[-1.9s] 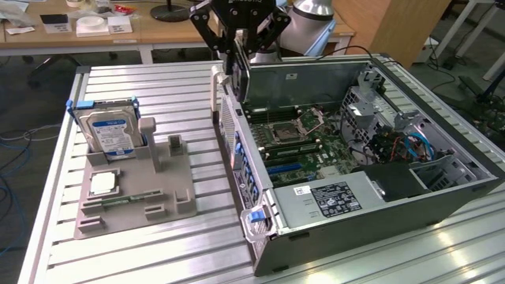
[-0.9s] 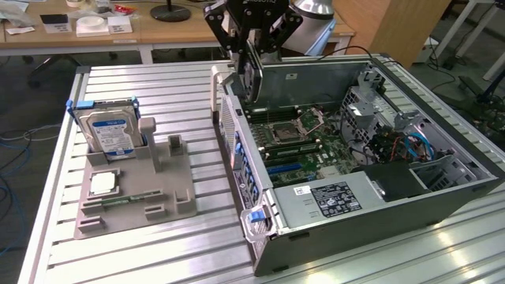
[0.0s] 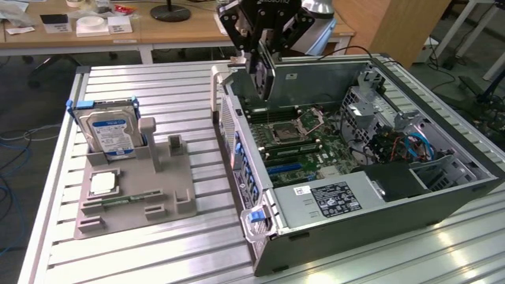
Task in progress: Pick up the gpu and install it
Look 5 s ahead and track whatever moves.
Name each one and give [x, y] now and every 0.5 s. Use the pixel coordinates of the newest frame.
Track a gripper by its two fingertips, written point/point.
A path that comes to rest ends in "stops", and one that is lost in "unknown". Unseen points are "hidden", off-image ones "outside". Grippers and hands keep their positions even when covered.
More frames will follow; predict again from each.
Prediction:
graphics card: [261, 66] [267, 66] [273, 65] [278, 65] [284, 64] [290, 63] [296, 63] [301, 62] [307, 62] [312, 62] [317, 61]
gripper: [261, 70]/[250, 70] [266, 70]/[255, 70] [271, 70]/[260, 70] [276, 69]/[265, 70] [282, 69]/[271, 69] [287, 69]/[277, 69] [292, 68]/[282, 68] [297, 68]/[287, 68] [302, 68]/[292, 68] [307, 67]/[297, 68] [312, 67]/[302, 67]

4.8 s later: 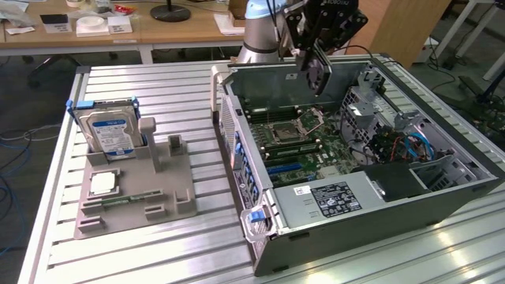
graphics card: [315, 62] [320, 61] [324, 61] [329, 60] [333, 60] stops
gripper: [310, 67]/[300, 67] [315, 67]/[305, 67] [319, 67]/[310, 67] [324, 66]/[315, 67] [329, 66]/[320, 66] [333, 66]/[324, 67] stops

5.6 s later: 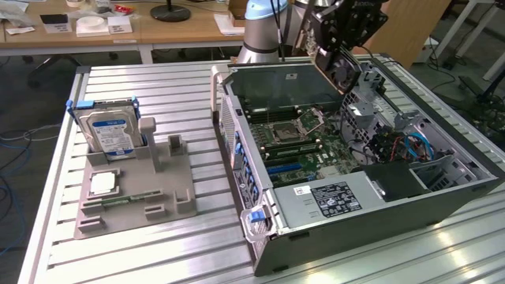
graphics card: [333, 59] [332, 59] [330, 59] [329, 59] [327, 58] [326, 58] [325, 58] stops

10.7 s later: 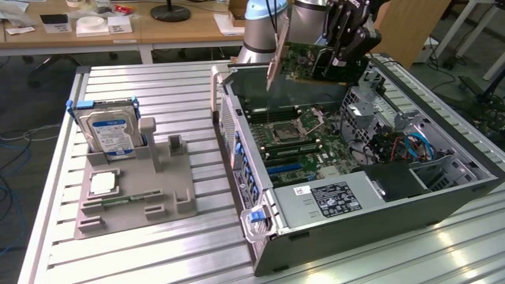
graphics card: [319, 63] [319, 64] [320, 64] [320, 65] [321, 66] [321, 68] [321, 69] [322, 71] stops

